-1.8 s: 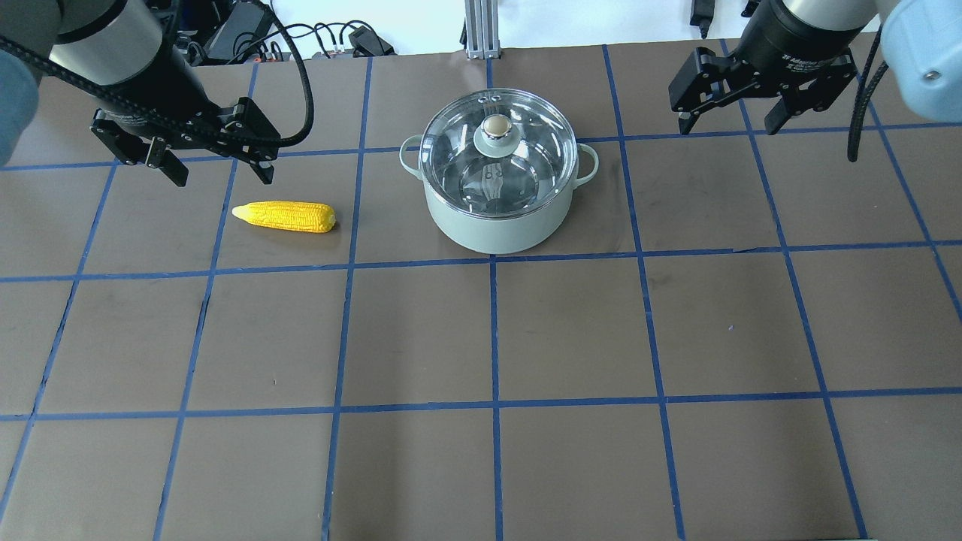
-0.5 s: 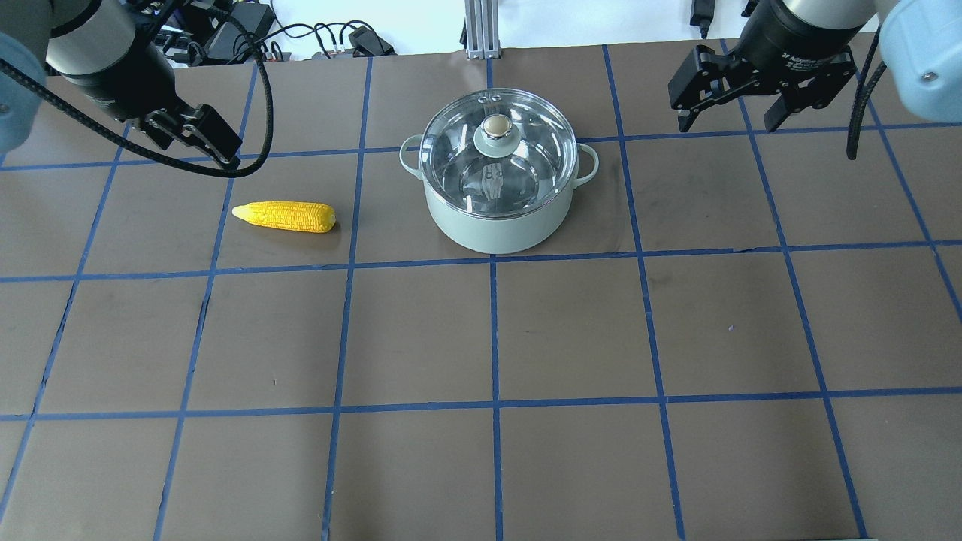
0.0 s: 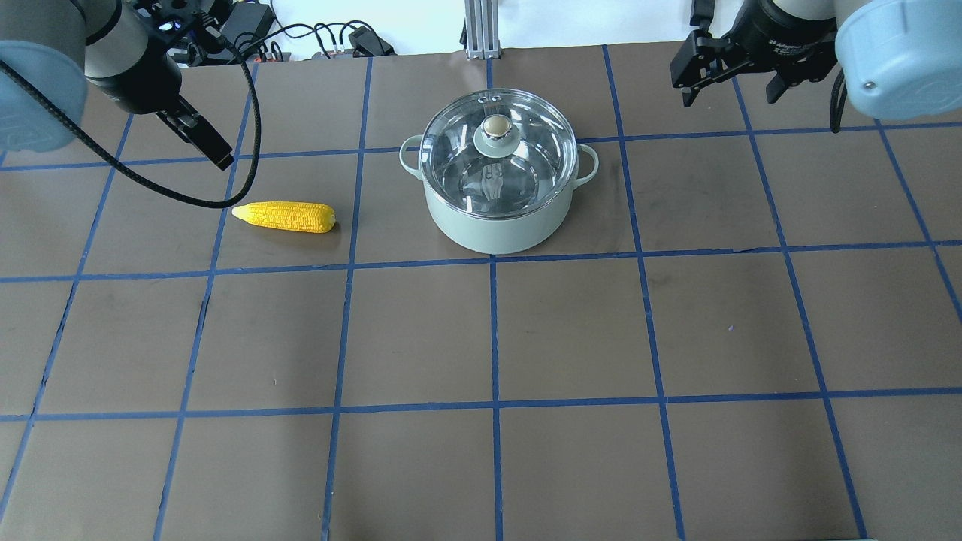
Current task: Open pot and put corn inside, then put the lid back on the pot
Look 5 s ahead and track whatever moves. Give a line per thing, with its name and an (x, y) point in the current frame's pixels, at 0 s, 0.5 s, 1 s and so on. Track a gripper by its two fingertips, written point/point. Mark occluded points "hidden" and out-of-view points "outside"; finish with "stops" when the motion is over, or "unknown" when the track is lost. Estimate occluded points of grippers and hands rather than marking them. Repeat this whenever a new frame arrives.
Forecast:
yellow corn cob: (284, 216) (284, 216) (284, 216) (284, 216) (284, 216) (284, 216) (284, 216) (274, 214) (261, 191) (275, 154) (336, 140)
glass pot lid: (498, 152) (498, 152) (498, 152) (498, 152) (498, 152) (498, 152) (498, 152) (499, 136) (542, 119) (626, 113) (677, 128)
robot's left gripper: (185, 128)/(229, 164) (221, 137)/(247, 178) (243, 169)/(254, 212) (255, 185)/(254, 227) (268, 182)/(260, 225) (277, 194)/(266, 235) (282, 200)/(271, 240) (292, 210)/(284, 239) (269, 198)/(265, 218) (275, 151)/(275, 168) (372, 116)/(374, 136)
robot's right gripper: (693, 91)/(770, 88) (624, 83)/(693, 75) (511, 95)/(573, 97) (486, 104)/(546, 108) (482, 117)/(539, 120) (474, 123)/(529, 125) (485, 127)/(516, 127) (484, 109)/(515, 109) (516, 80)/(551, 79) (634, 71)/(674, 68) (712, 109)/(756, 104)

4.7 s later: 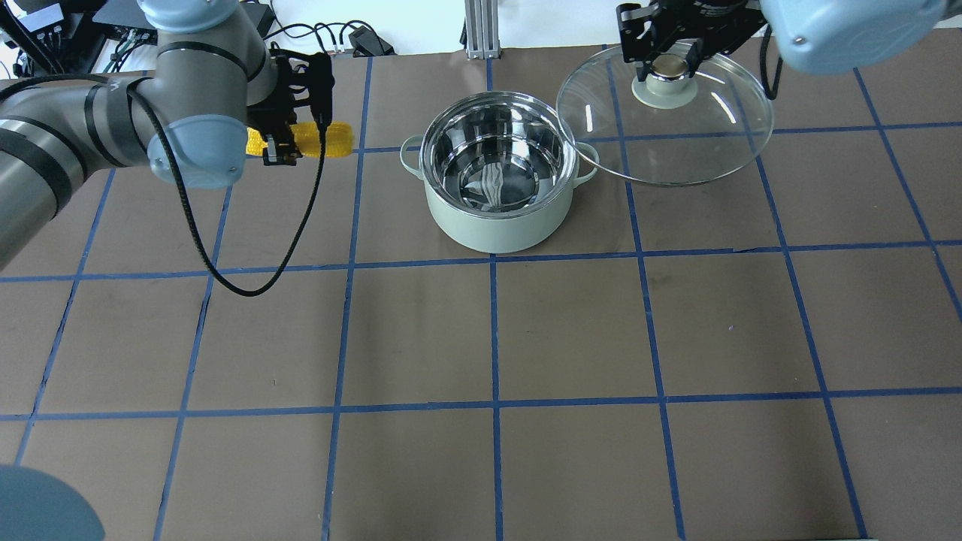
yellow corn cob: (296, 141) (374, 138) (451, 136) (504, 138) (504, 151) (502, 163) (505, 170) (511, 177) stops
glass pot lid: (664, 114) (689, 141) (714, 168) (731, 186) (731, 184) (729, 181) (705, 161) (620, 142) (526, 141) (502, 142) (496, 143)
robot's left gripper: (318, 129)/(319, 148) (407, 116)/(411, 137) (475, 129)/(479, 149) (499, 126)/(502, 145) (499, 114)/(504, 147) (490, 82)/(501, 142) (410, 47)/(435, 109) (287, 53)/(336, 95) (198, 90)/(263, 106) (158, 122)/(233, 126) (156, 133)/(231, 138)
robot's right gripper: (681, 80)/(724, 76) (715, 133)/(759, 129) (711, 145)/(754, 141) (710, 143)/(753, 139) (709, 141)/(752, 136) (707, 135)/(749, 131) (695, 112)/(736, 109) (609, 103)/(647, 102) (507, 106)/(542, 107) (493, 104)/(526, 108) (485, 108)/(516, 112)

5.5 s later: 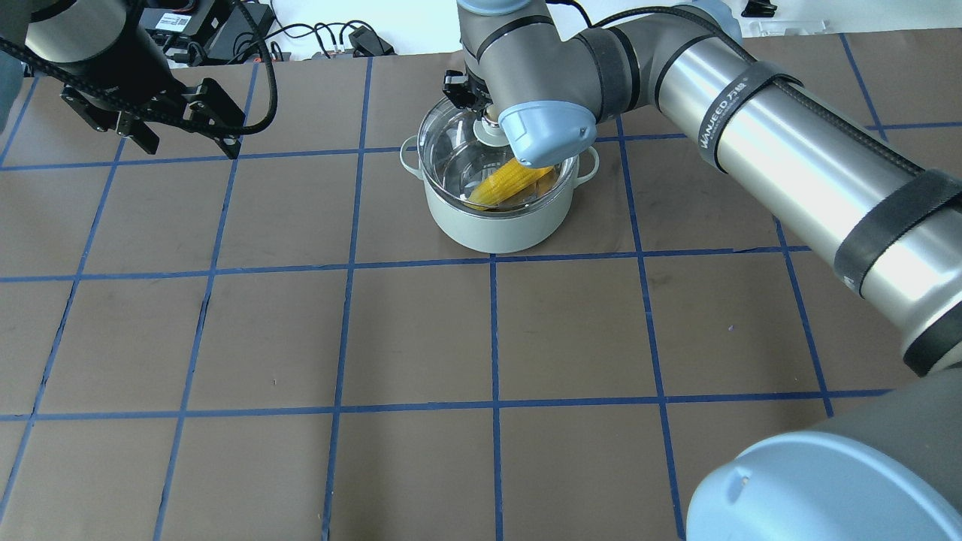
robot's left gripper: (160, 148)/(235, 152) (161, 152)/(236, 156) (163, 154)/(237, 158) (168, 161)/(241, 165) stops
robot's right gripper: (486, 114)/(518, 117) (488, 121)/(519, 124) (488, 118)/(519, 121) (487, 118)/(518, 121) (487, 120)/(517, 123) (486, 120)/(517, 123) (486, 122)/(517, 124) (486, 124)/(517, 127) (485, 126)/(517, 129) (482, 125)/(521, 128) (482, 104)/(544, 110)

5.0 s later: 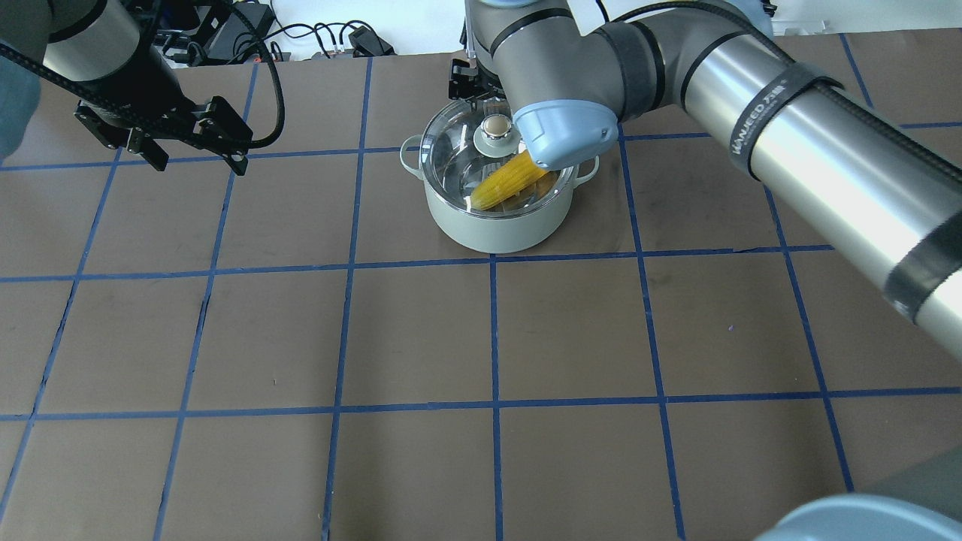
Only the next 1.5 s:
robot's right gripper: (482, 105)/(542, 110) (590, 121)/(668, 124) (640, 153)/(726, 154) (642, 163)/(727, 162)

